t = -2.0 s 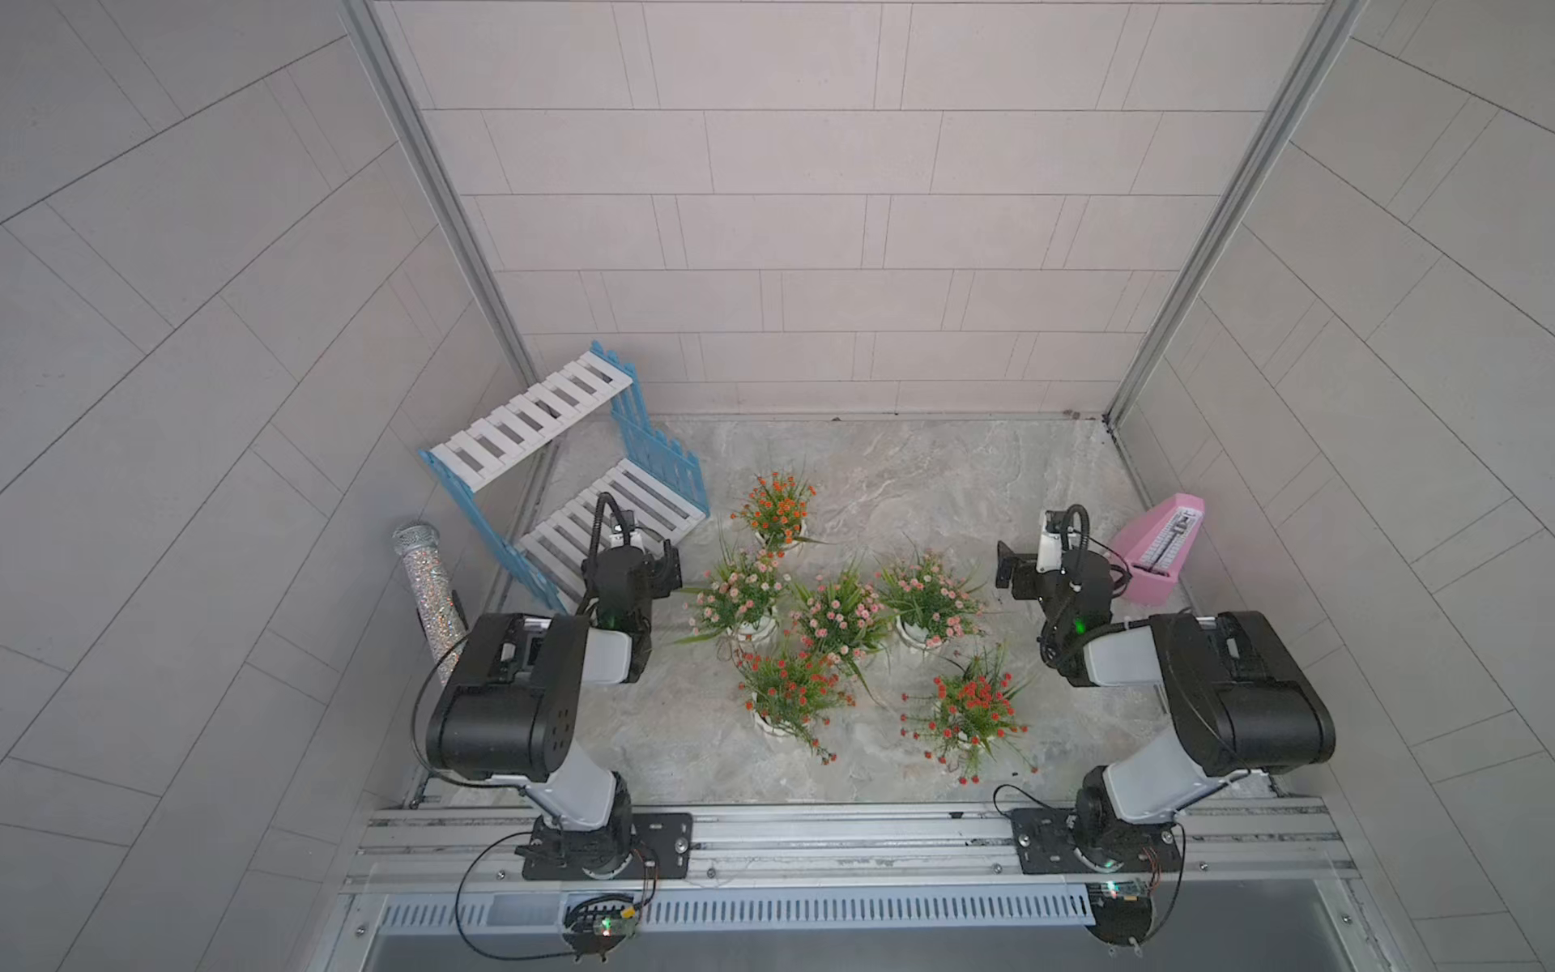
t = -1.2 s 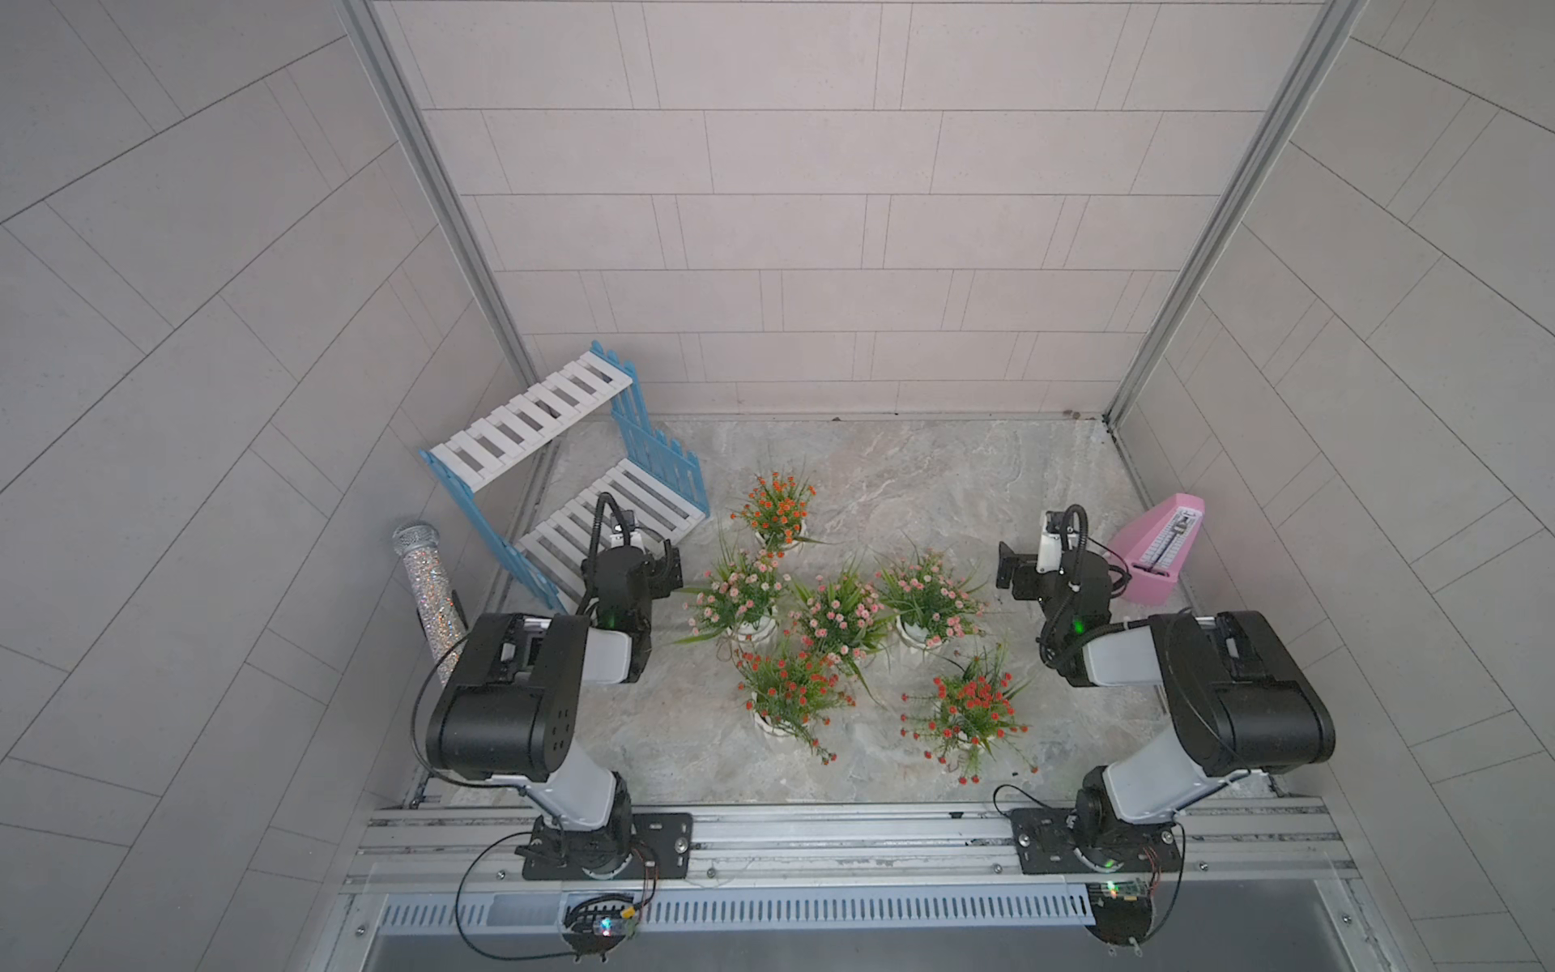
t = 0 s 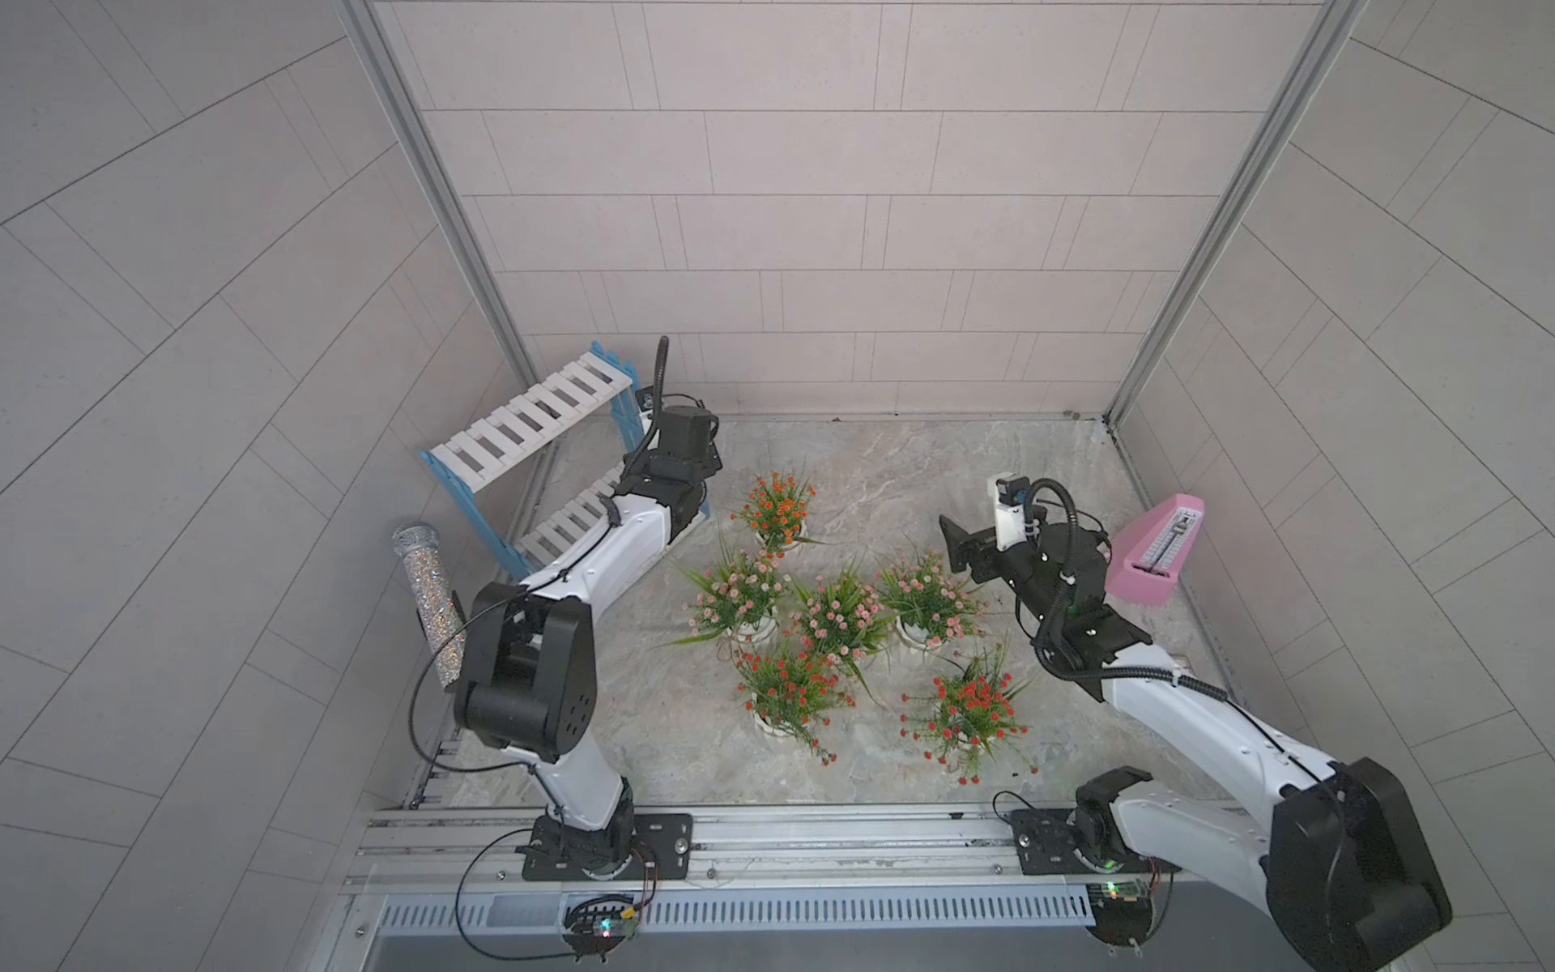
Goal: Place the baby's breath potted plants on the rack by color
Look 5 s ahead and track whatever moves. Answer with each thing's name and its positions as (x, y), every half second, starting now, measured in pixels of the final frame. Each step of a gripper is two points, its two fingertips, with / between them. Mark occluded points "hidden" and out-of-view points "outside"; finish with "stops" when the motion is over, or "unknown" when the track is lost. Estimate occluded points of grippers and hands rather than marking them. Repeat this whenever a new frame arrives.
blue and white slatted rack: (569, 476) (569, 476) (580, 451) (636, 439) (691, 432) (745, 433) (771, 440) stops
left gripper: (707, 418)/(668, 408) (703, 418)/(662, 414) (714, 426)/(682, 421) (757, 437)/(733, 434) (801, 438)/(782, 434) (847, 442)/(830, 438) (881, 454)/(857, 450) (874, 451)/(840, 455) (731, 452)/(735, 492) (714, 526)/(717, 559) (698, 600)/(699, 626)
right gripper: (943, 515)/(986, 522) (927, 537)/(968, 547) (919, 542)/(961, 552) (935, 536)/(976, 548) (949, 533)/(992, 547) (977, 531)/(1020, 547) (1006, 528)/(1053, 548) (992, 534)/(1036, 551) (925, 539)/(960, 545) (910, 538)/(949, 536) (895, 537)/(938, 527)

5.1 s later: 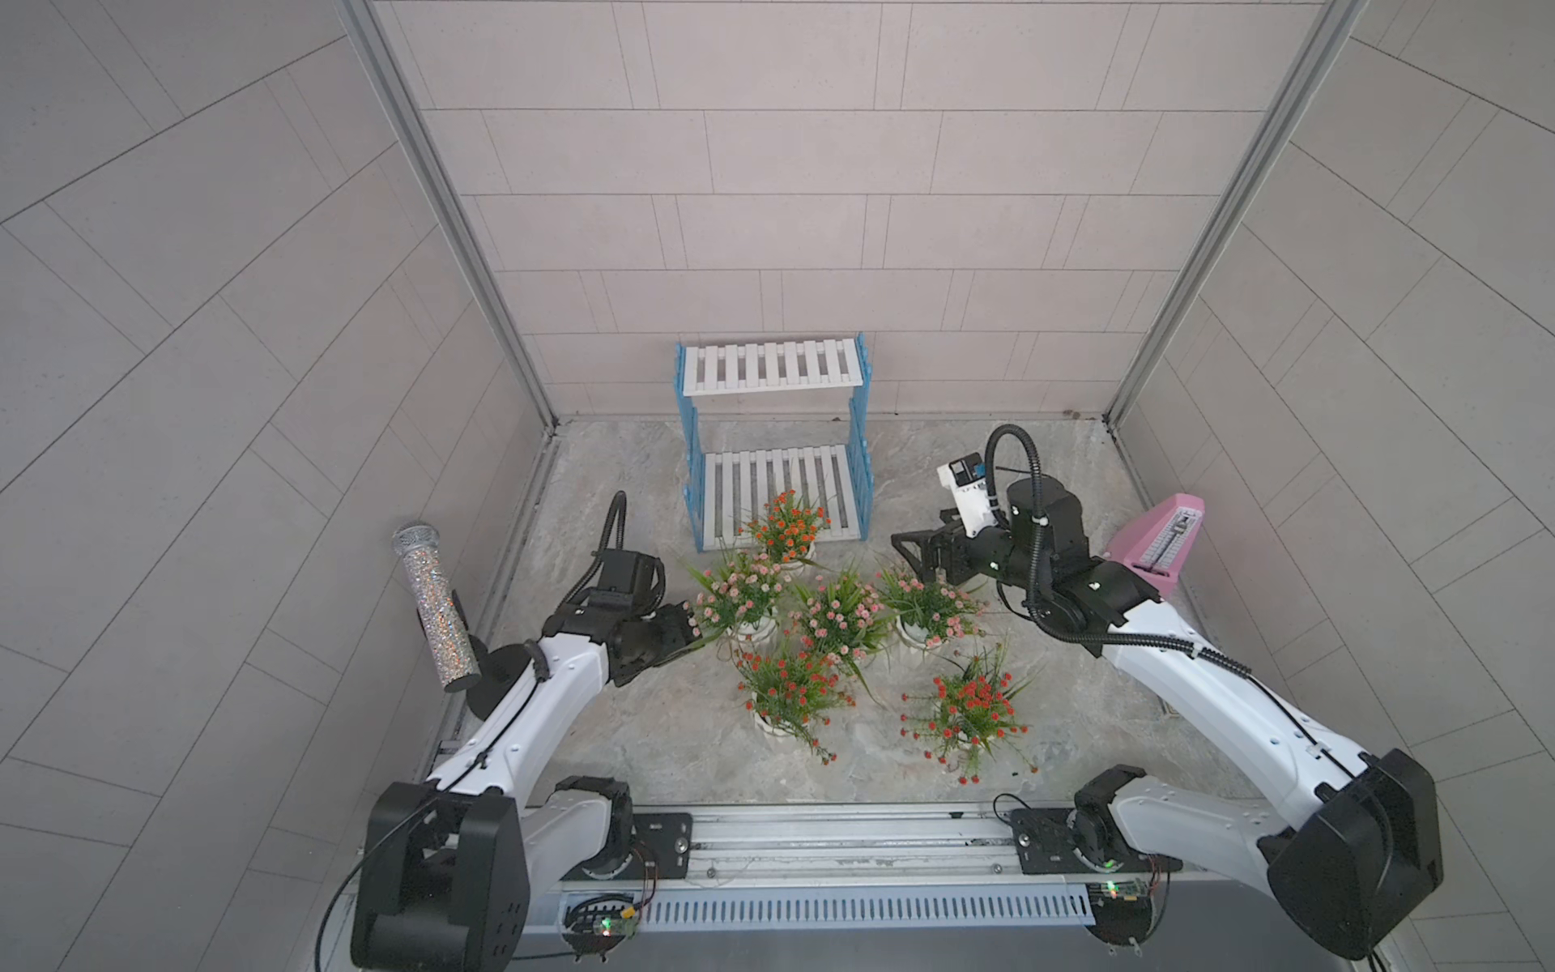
left gripper: (695, 615)/(695, 639) (700, 626)/(715, 656) (707, 625)/(722, 649) (726, 620)/(739, 644) (739, 615)/(751, 639) (739, 613)/(751, 638) (741, 608)/(753, 632) (732, 608)/(745, 632) (688, 600)/(702, 621) (643, 592)/(660, 610) (642, 596)/(659, 613)
right gripper: (892, 537)/(935, 525) (898, 534)/(942, 521) (901, 532)/(948, 518) (901, 532)/(948, 518) (899, 532)/(948, 518) (899, 533)/(947, 518) (899, 535)/(945, 521) (898, 537)/(944, 522) (890, 539)/(937, 522) (883, 541)/(930, 522) (839, 580)/(875, 559)

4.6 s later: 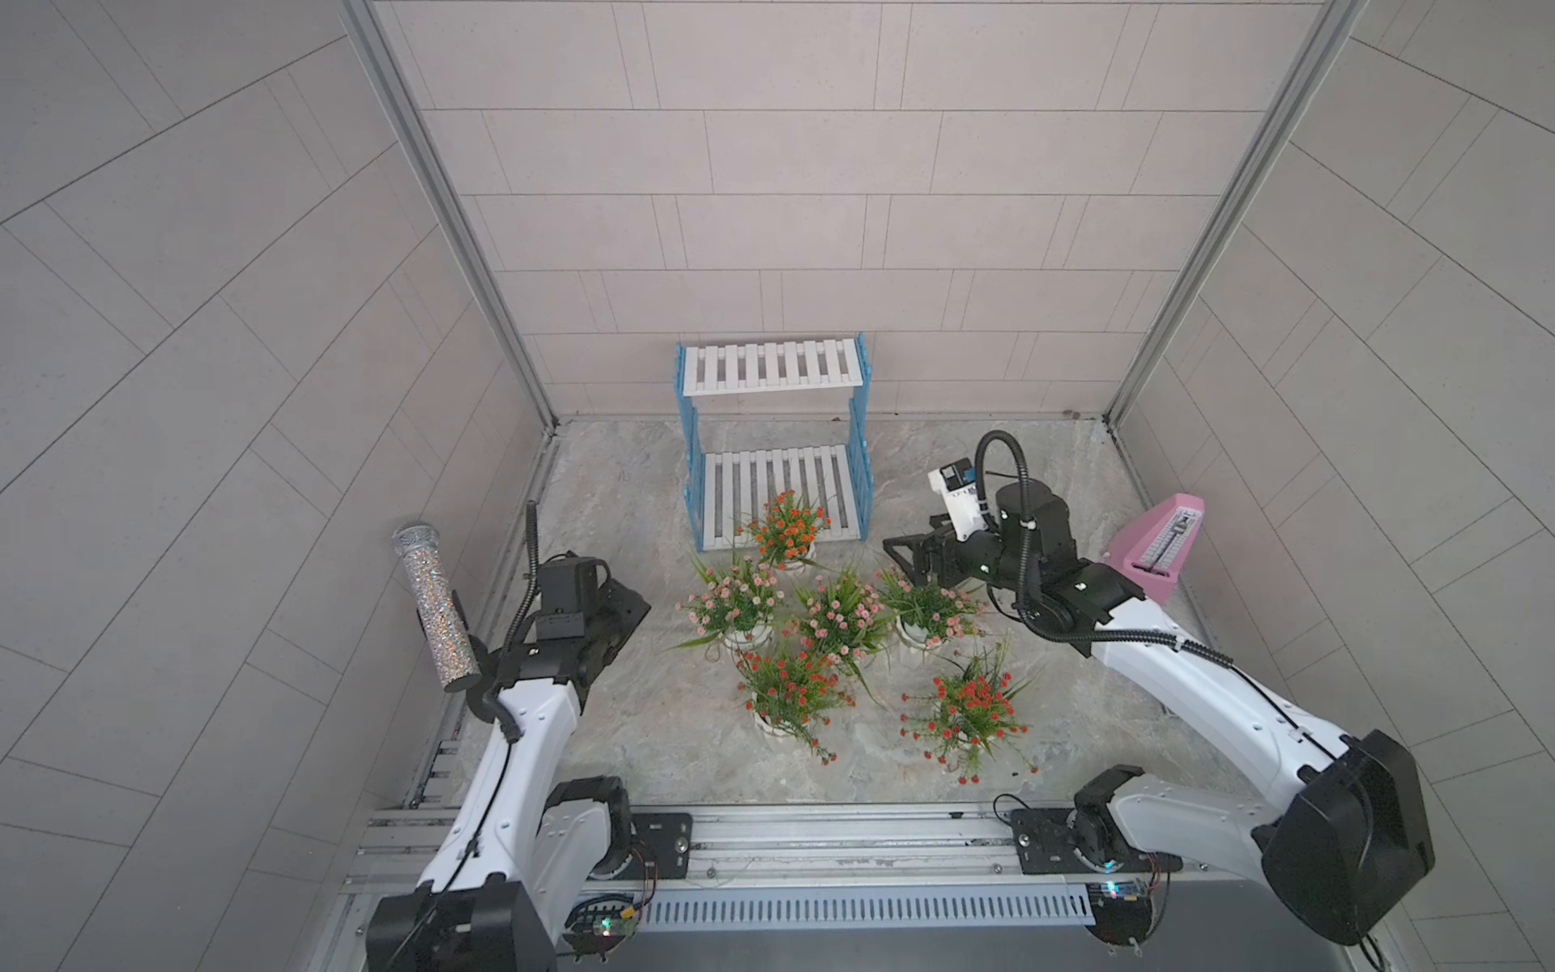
pink-flowered potted plant: (736, 605) (736, 605) (736, 605) (733, 607) (725, 607) (702, 600) (667, 590) stops
left gripper: (634, 590)/(651, 607) (644, 598)/(661, 615) (654, 605)/(671, 622) (657, 596)/(672, 613) (650, 588)/(665, 605) (629, 573)/(646, 590) (596, 565)/(611, 578) (604, 527)/(622, 550) (675, 488)/(688, 524) (752, 508)/(756, 544) (775, 532)/(781, 564)
right gripper: (882, 542)/(928, 522) (829, 589)/(861, 569) (775, 637)/(794, 615) (759, 642)/(774, 612) (741, 642)/(753, 609) (714, 639)/(726, 603) (677, 629)/(692, 592) (707, 572)/(734, 533) (823, 483)/(868, 452) (917, 455)/(965, 439) (935, 465)/(981, 451)

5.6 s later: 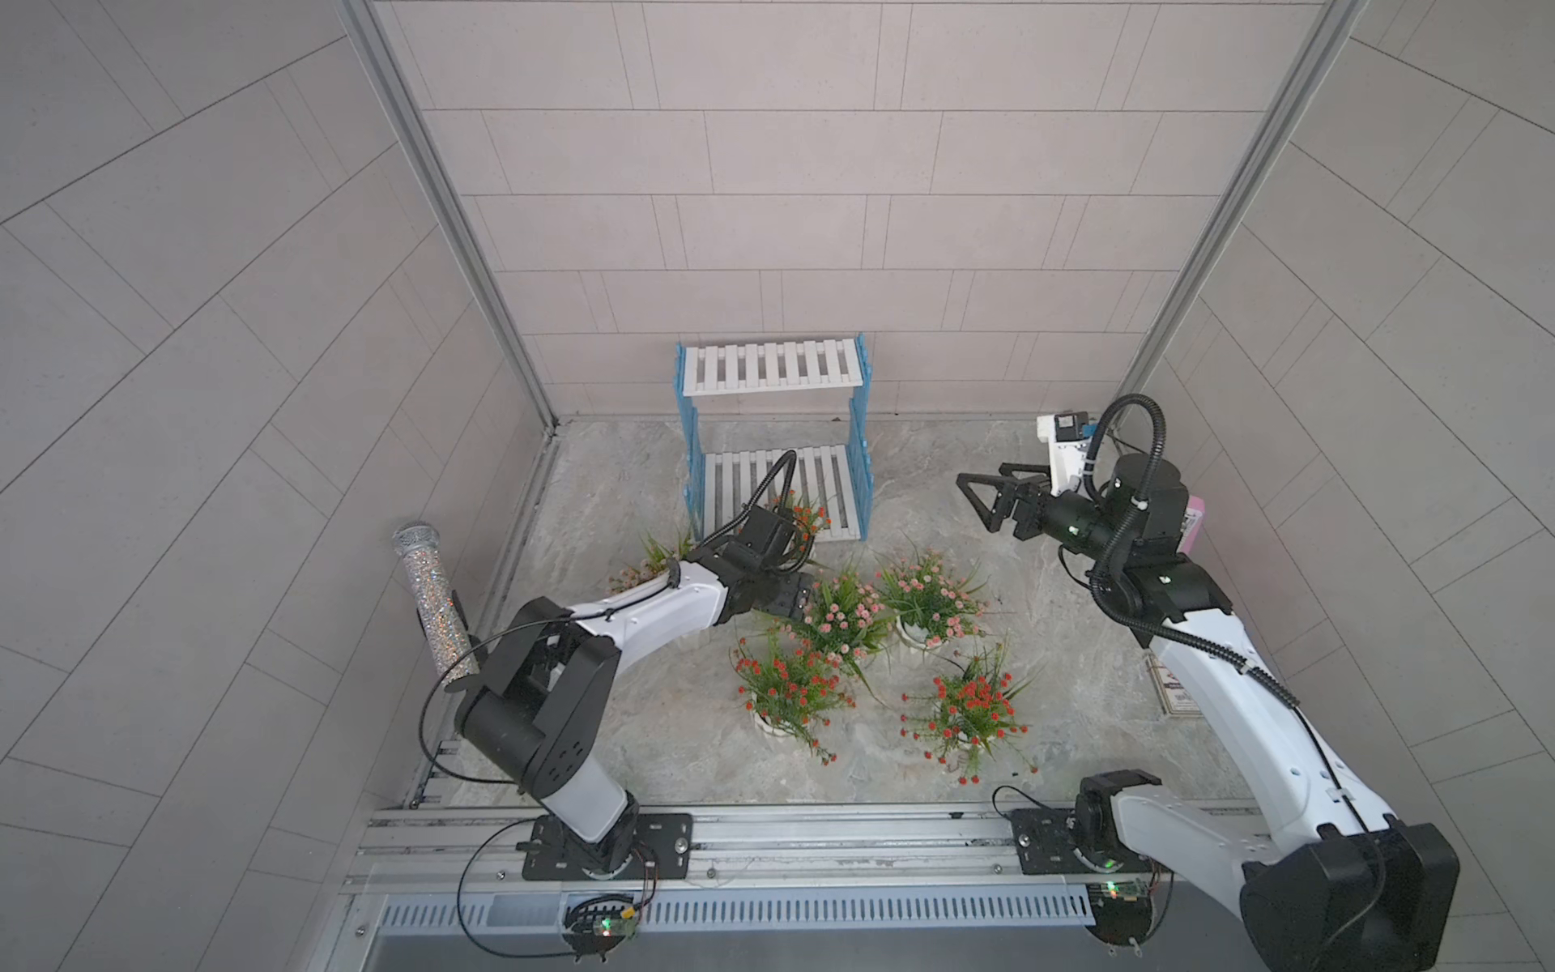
orange-flowered potted plant: (792, 530) (800, 528) (808, 526) (814, 521) (816, 518) (820, 515) (826, 511) (831, 508) stops
left gripper: (802, 561)/(812, 588) (802, 549)/(821, 573) (802, 537)/(830, 558) (803, 528)/(836, 544) (804, 525)/(838, 541) (808, 524)/(842, 541) (814, 522)/(848, 539) (818, 520)/(852, 537) (811, 518)/(841, 537) (809, 514)/(829, 541) (827, 520)/(848, 550)

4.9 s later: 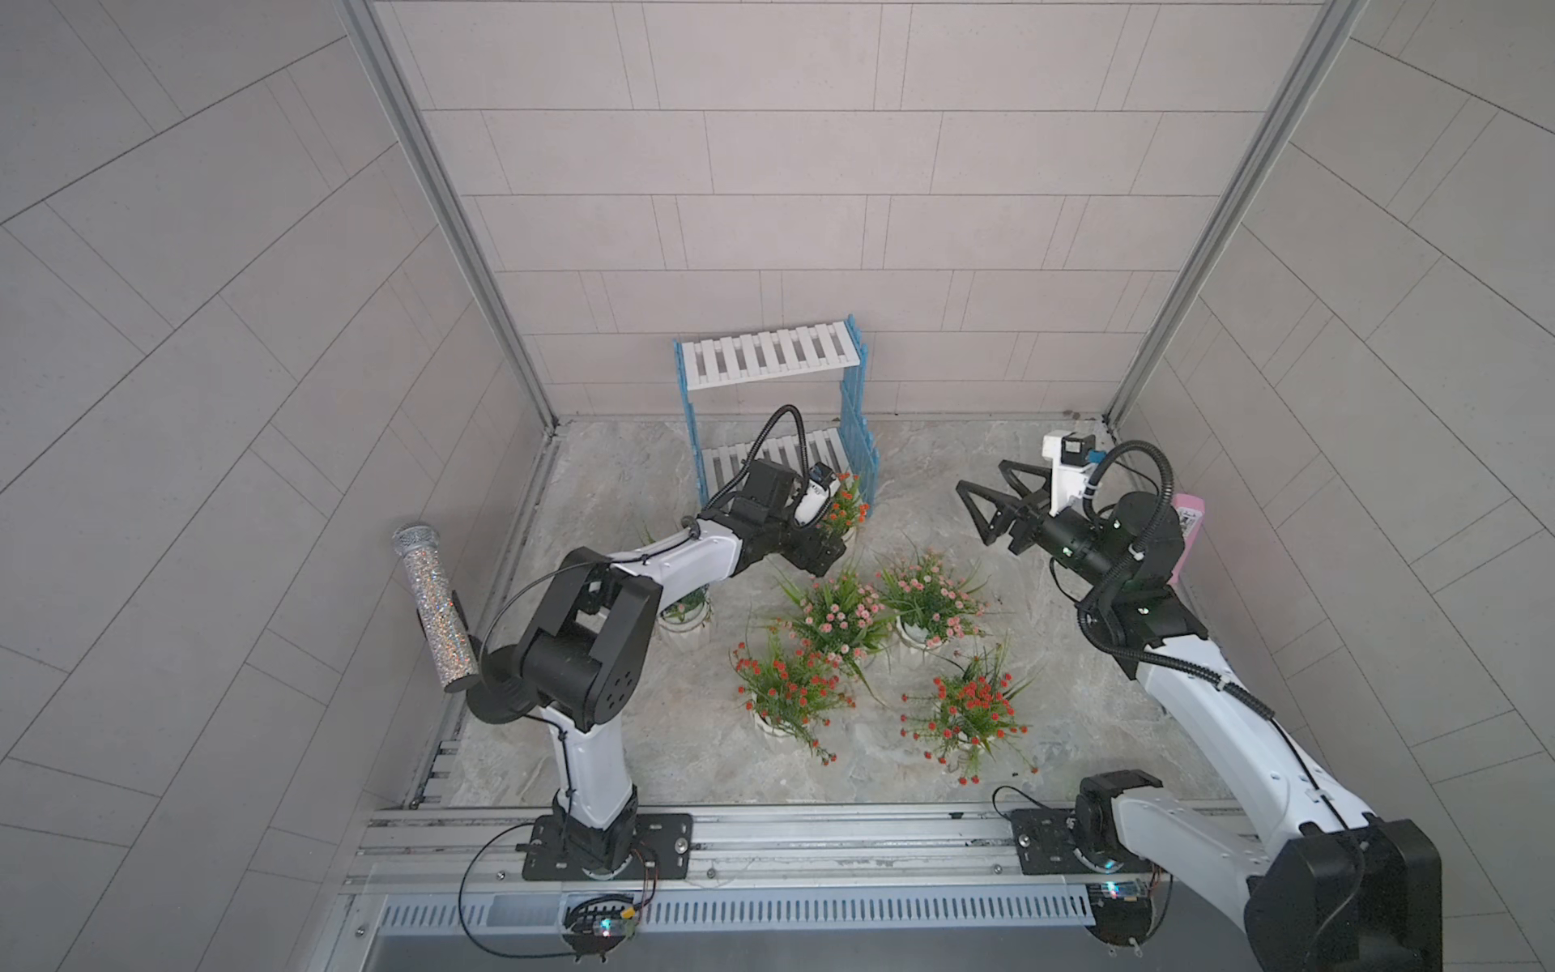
orange-flowered potted plant: (836, 508) (849, 512) (862, 515) (871, 517) (872, 514) (868, 514) (857, 517) (807, 483) (761, 452) hidden hidden
left gripper: (824, 520)/(845, 549) (839, 522)/(859, 553) (854, 524)/(872, 557) (866, 522)/(883, 555) (873, 517)/(890, 547) (868, 517)/(886, 545) (852, 521)/(873, 548) (799, 488)/(829, 507) (749, 456)/(784, 465) (731, 453)/(768, 460) (739, 446)/(765, 464)

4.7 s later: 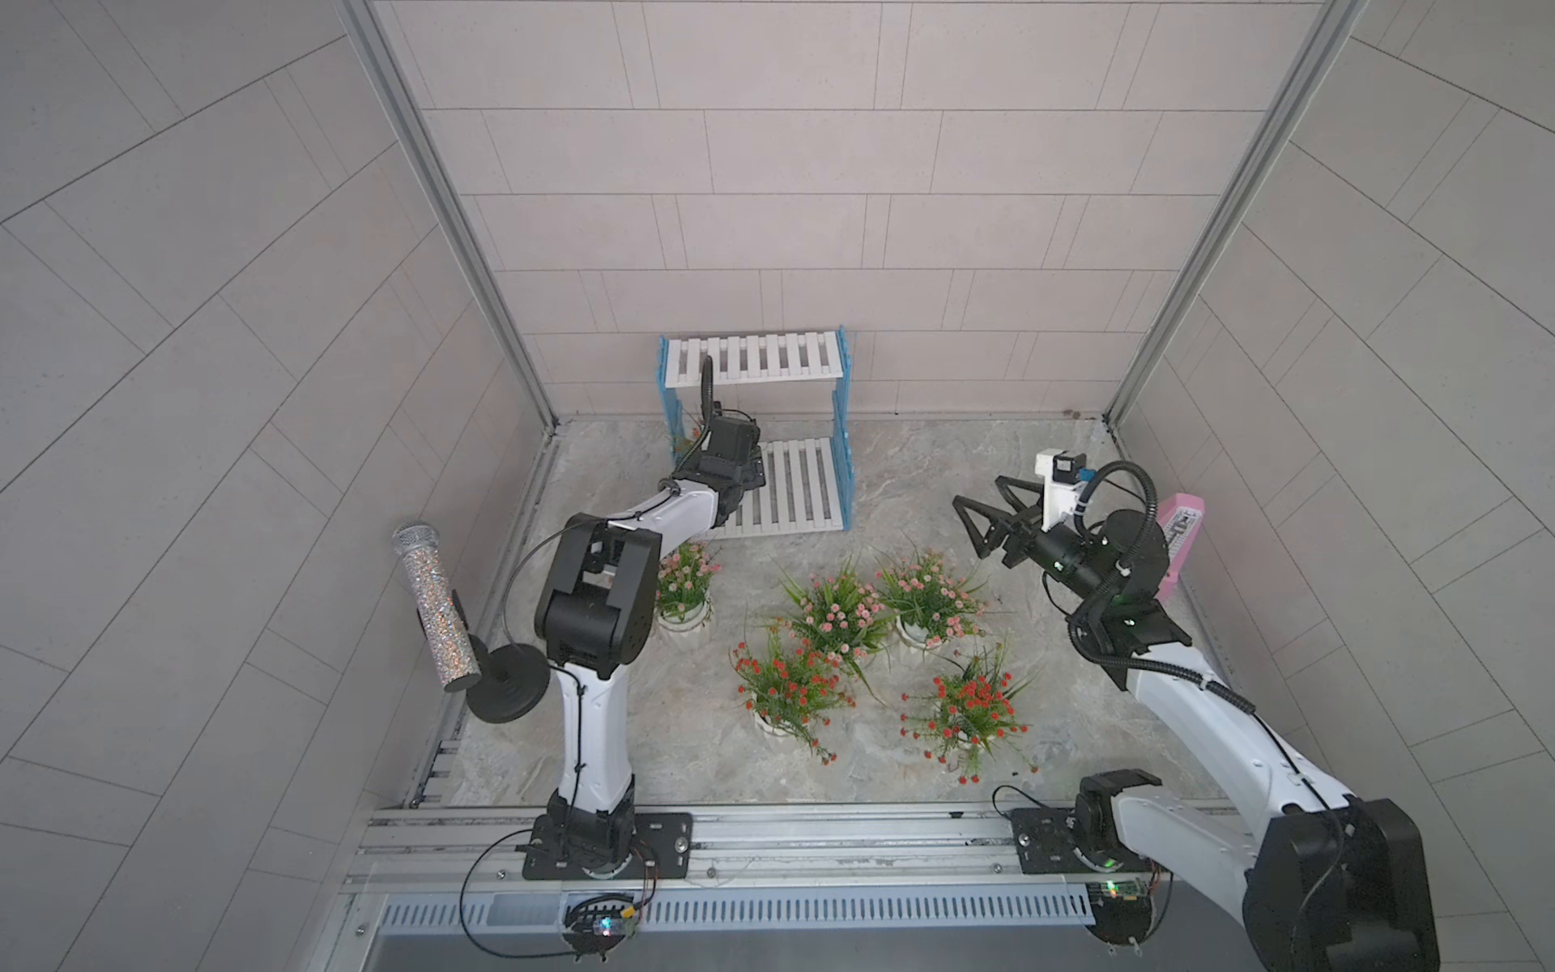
red-flowered potted plant: (787, 690) (787, 690) (787, 690) (787, 690) (787, 690) (780, 688) (770, 680) (765, 675) (759, 671) (767, 657) (763, 612)
left gripper: (722, 454)/(761, 462) (754, 439)/(770, 466) (771, 442)/(773, 481) (768, 463)/(768, 502) (758, 459)/(761, 498) (753, 454)/(756, 493) (753, 457)/(753, 493) (753, 457)/(753, 495) (753, 457)/(753, 496) (750, 455)/(751, 491) (741, 447)/(743, 484)
right gripper: (952, 501)/(996, 479) (934, 507)/(979, 483) (896, 564)/(941, 537) (857, 729)/(903, 696) (807, 775)/(841, 739) (770, 751)/(809, 717) (741, 714)/(789, 690) (734, 707)/(782, 685) (731, 705)/(778, 683) (733, 692)/(782, 670) (722, 649)/(773, 629)

